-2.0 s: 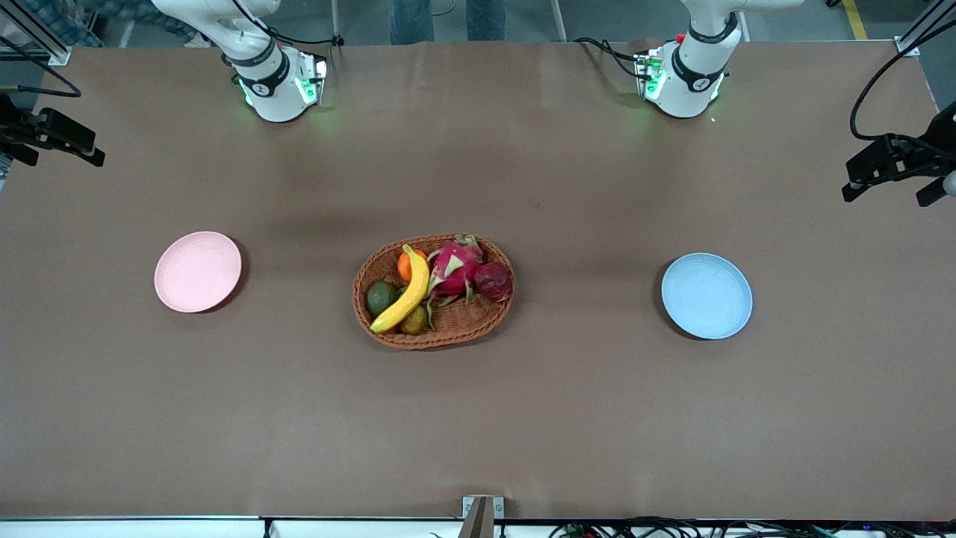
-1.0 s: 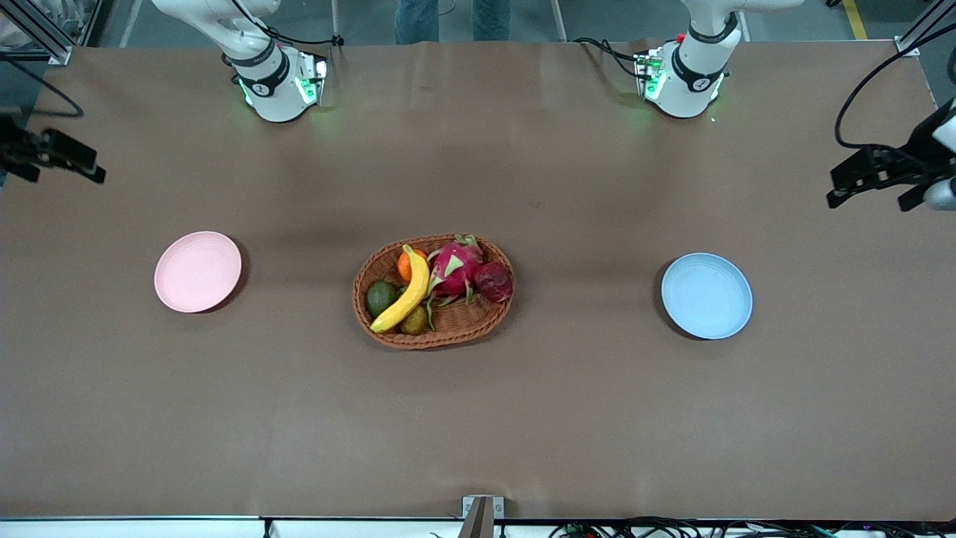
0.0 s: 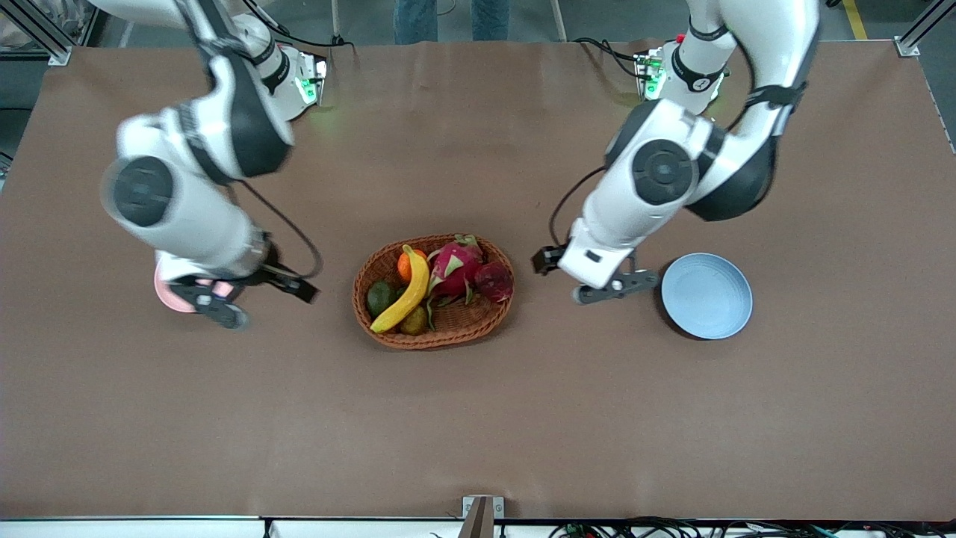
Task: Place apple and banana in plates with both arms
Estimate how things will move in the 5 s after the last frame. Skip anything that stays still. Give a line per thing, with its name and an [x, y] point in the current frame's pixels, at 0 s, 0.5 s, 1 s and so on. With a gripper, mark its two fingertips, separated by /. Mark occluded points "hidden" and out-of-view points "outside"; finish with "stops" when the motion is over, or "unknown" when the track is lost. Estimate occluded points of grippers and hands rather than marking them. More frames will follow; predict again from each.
yellow banana: [406, 291] [406, 291] [406, 292] [392, 295] [328, 292] [260, 278] [193, 263] [197, 263] [202, 266] stops
dark red apple: [493, 281] [493, 281] [493, 281] [493, 281] [495, 282] [503, 285] [511, 288] [636, 294] [712, 294] [719, 292] [722, 294]
robot's left gripper: [544, 271]/[589, 260] [479, 283]/[519, 270] [482, 287]/[519, 271] [477, 289]/[513, 273] [477, 289]/[511, 272] [479, 289]/[505, 275] [499, 293]/[527, 277] [628, 303]/[660, 290] [710, 295]/[743, 290] [707, 291]/[738, 287] [699, 293]/[729, 290]
robot's right gripper: [269, 270]/[310, 295] [362, 296]/[391, 326] [381, 302]/[406, 327] [387, 312]/[398, 325] [297, 315]/[311, 325] [213, 300]/[228, 305] [190, 280]/[203, 282] [196, 279]/[209, 281] [188, 280]/[212, 283] [172, 288]/[205, 291] [124, 290]/[166, 296]

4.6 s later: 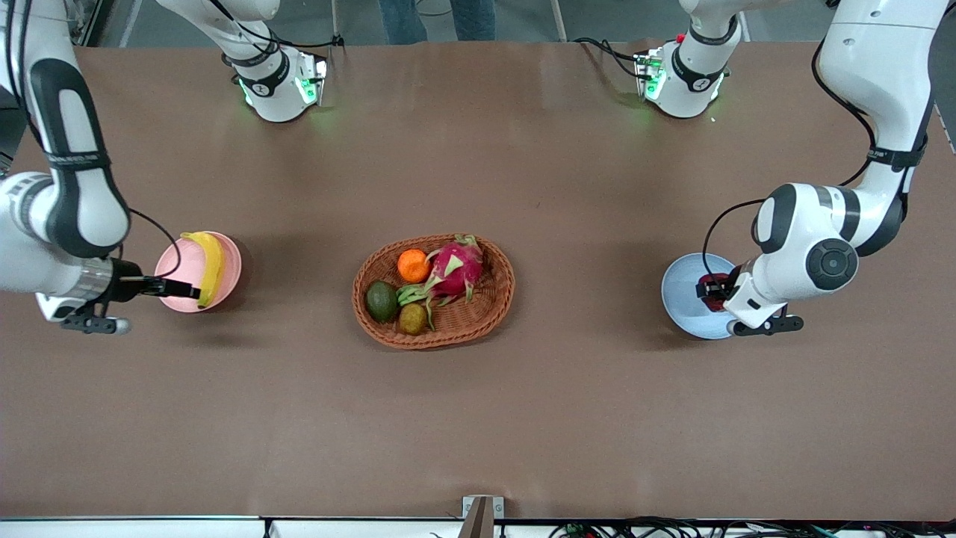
dark red apple: [715, 291] [723, 295] [731, 298] stops
robot's left gripper: [705, 293]/[735, 289] [699, 293]/[728, 290] [700, 294]/[738, 290] [752, 276]/[801, 271] [805, 239]/[865, 235] [830, 211]/[896, 207] [818, 205]/[882, 205] [817, 204]/[880, 204] [815, 200]/[876, 201] [823, 201]/[885, 201] [826, 201]/[888, 201]
robot's right gripper: [163, 291]/[197, 293] [121, 286]/[165, 292] [87, 270]/[141, 276] [86, 267]/[140, 272] [65, 235]/[122, 237] [50, 204]/[109, 206] [46, 180]/[106, 181] [38, 173]/[101, 174] stops

